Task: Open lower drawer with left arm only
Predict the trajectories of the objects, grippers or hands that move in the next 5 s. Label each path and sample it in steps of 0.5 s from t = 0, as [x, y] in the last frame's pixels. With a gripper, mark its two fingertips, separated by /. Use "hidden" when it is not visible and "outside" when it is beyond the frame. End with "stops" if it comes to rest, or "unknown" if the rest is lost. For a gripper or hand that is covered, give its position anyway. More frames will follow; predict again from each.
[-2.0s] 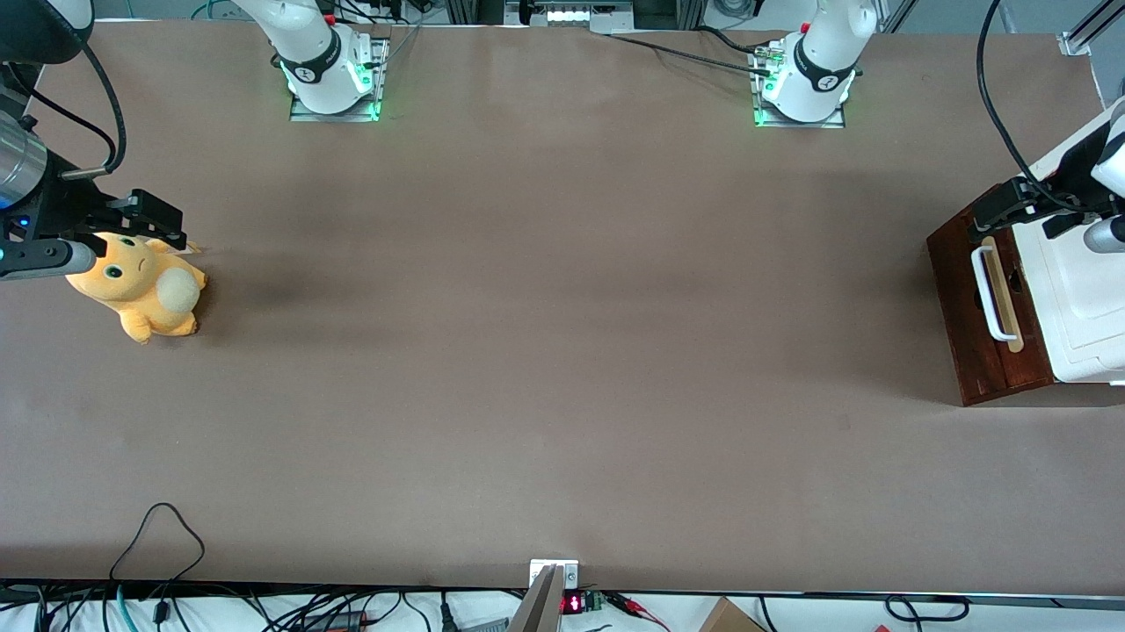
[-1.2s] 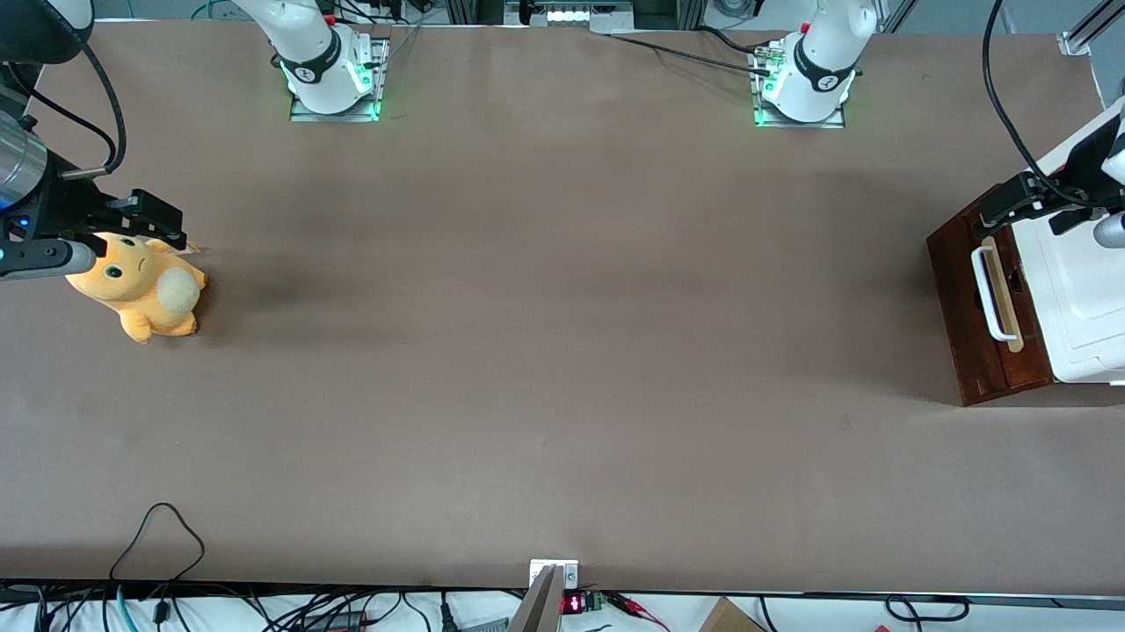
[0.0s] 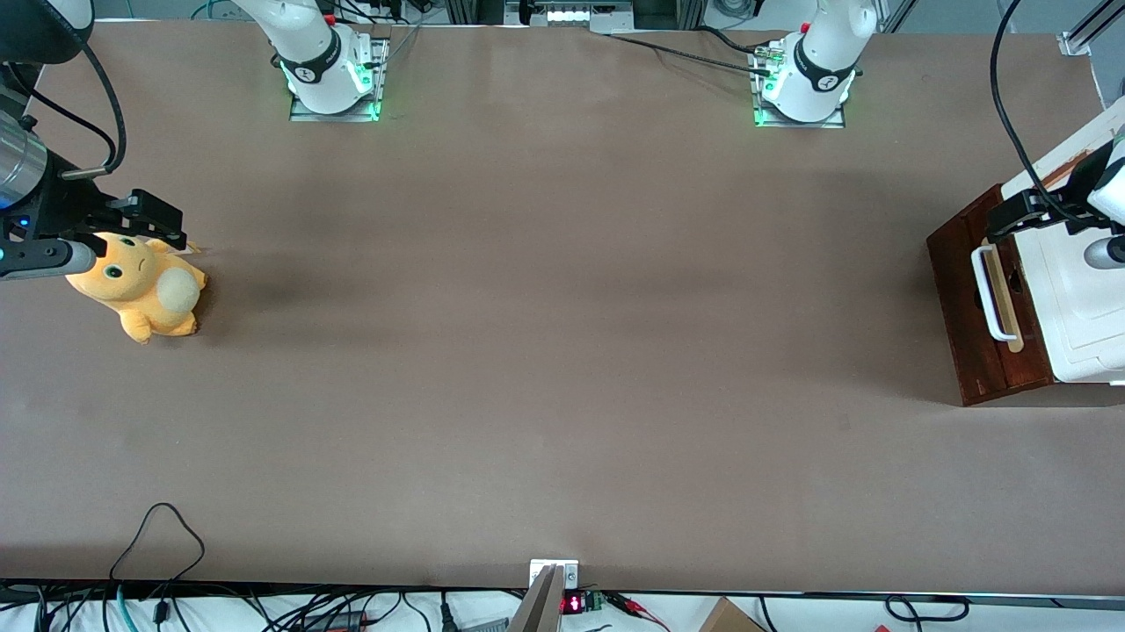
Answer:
gripper: [991, 237]/[1066, 229] [999, 234]/[1077, 221] [966, 242]/[1042, 225] [946, 259]/[1012, 247] [946, 264]/[999, 256] [954, 277]/[999, 266] [952, 282]/[994, 274] [954, 285]/[993, 276] [956, 285]/[994, 277] stops

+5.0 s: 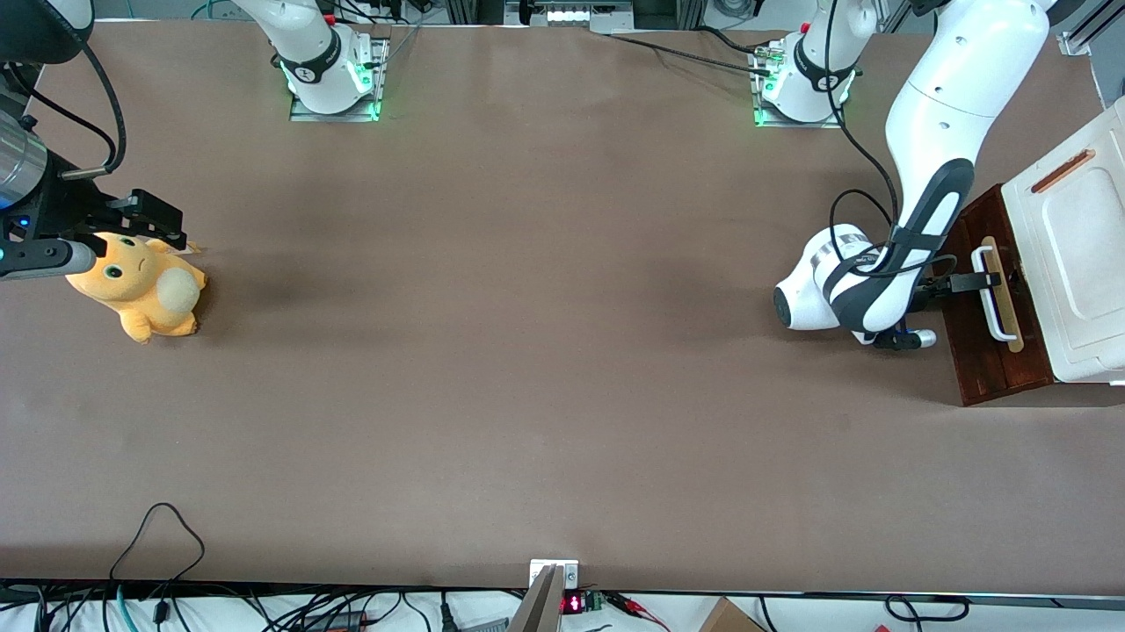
gripper: [961, 285]/[1001, 278] [966, 283]/[1007, 276] [970, 282]/[1007, 276] [973, 281]/[1009, 275] [971, 279]/[1006, 274] [971, 278]/[1004, 273] [976, 277]/[1003, 273] [979, 276]/[1002, 273] [982, 277]/[1005, 274] stops

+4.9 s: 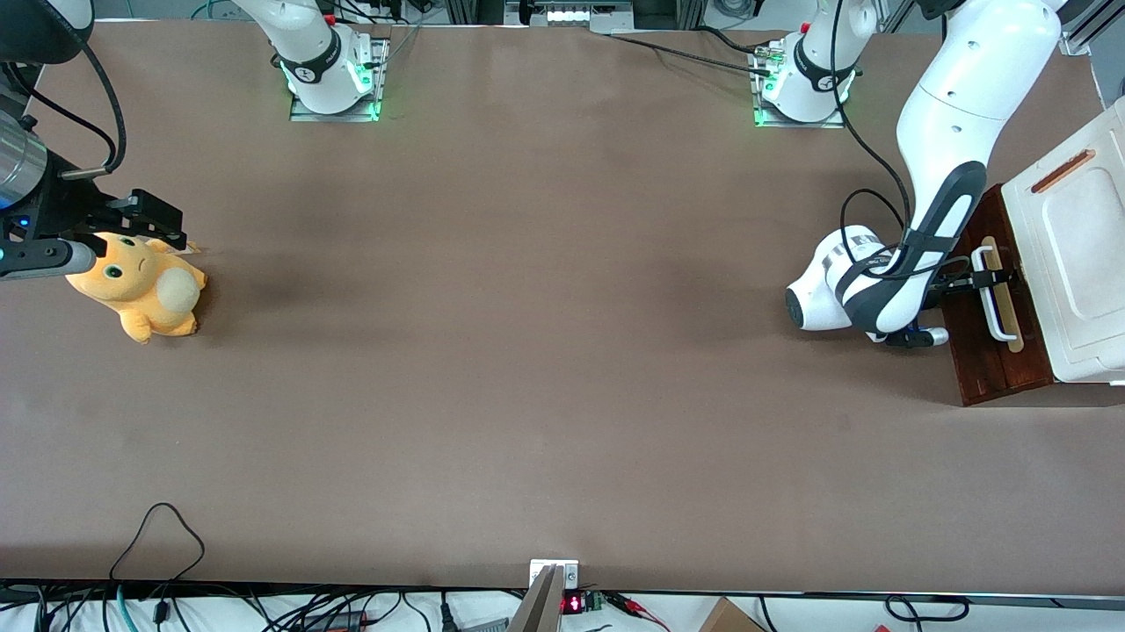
wooden drawer with white handle: [1023, 291] [1023, 291] [1023, 291] [1023, 291] [1021, 291] [1016, 292] [1009, 293] [1003, 293] [995, 293] [987, 291] [983, 290]
gripper: [990, 277]/[1007, 275] [992, 277]/[1005, 276] [994, 278]/[1003, 276] [993, 278]/[1003, 276] [992, 279]/[1001, 277] [987, 279]/[997, 277] [976, 280]/[985, 278] [967, 280]/[976, 278] [954, 281]/[963, 279] [942, 279]/[951, 277] [934, 277]/[943, 275]

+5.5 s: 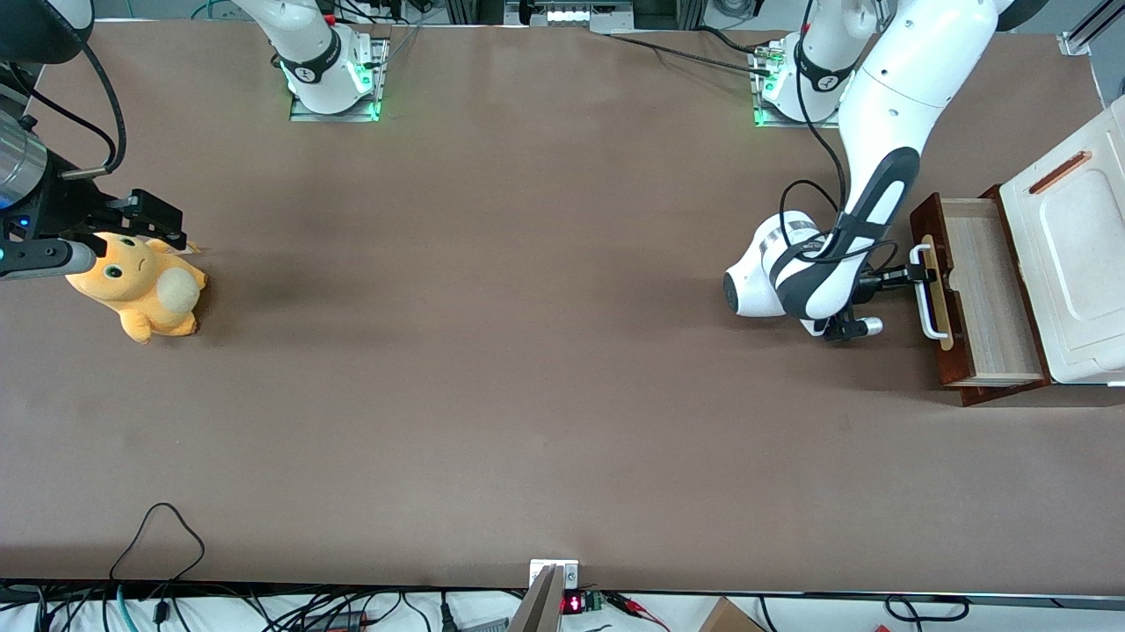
gripper: [929, 277]/[938, 274] [928, 276]/[936, 273] [923, 275]/[931, 272] [916, 273]/[924, 270] [908, 267]/[916, 264] [878, 263]/[906, 253] [877, 265]/[914, 255] [907, 274]/[967, 264] [927, 298]/[995, 277] [936, 285]/[1010, 275] [932, 281]/[1005, 278]

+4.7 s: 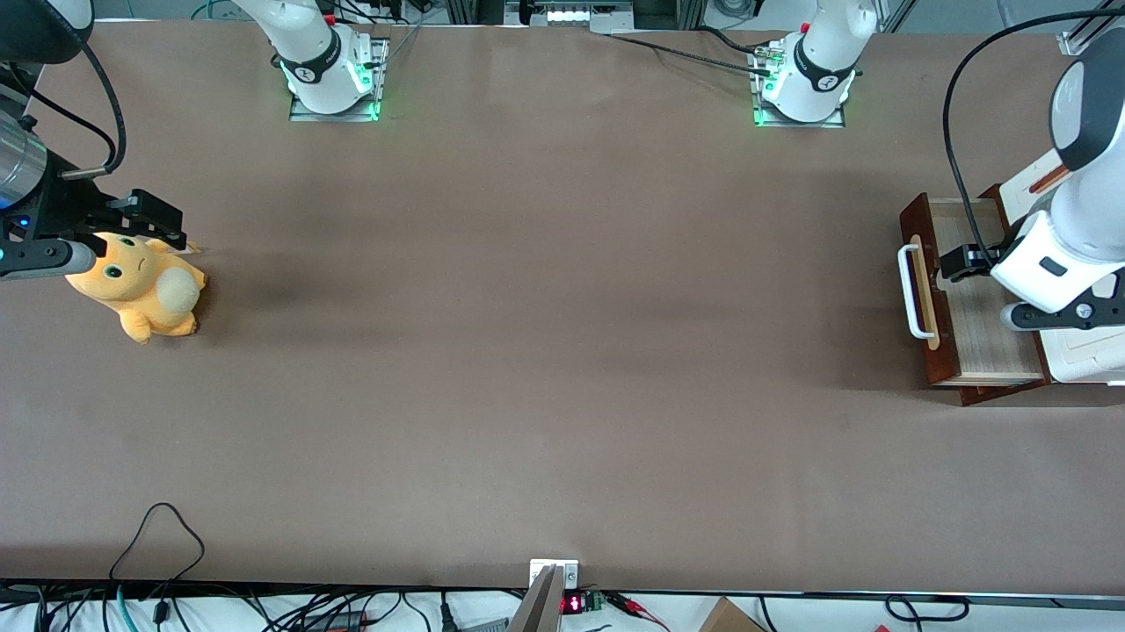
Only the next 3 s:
gripper: [954, 276]/[1032, 270] [948, 276]/[1022, 273] [958, 261]/[1030, 261] [966, 260]/[1034, 261] [950, 254]/[1020, 256] [954, 248]/[1024, 249] [958, 248]/[1028, 249]

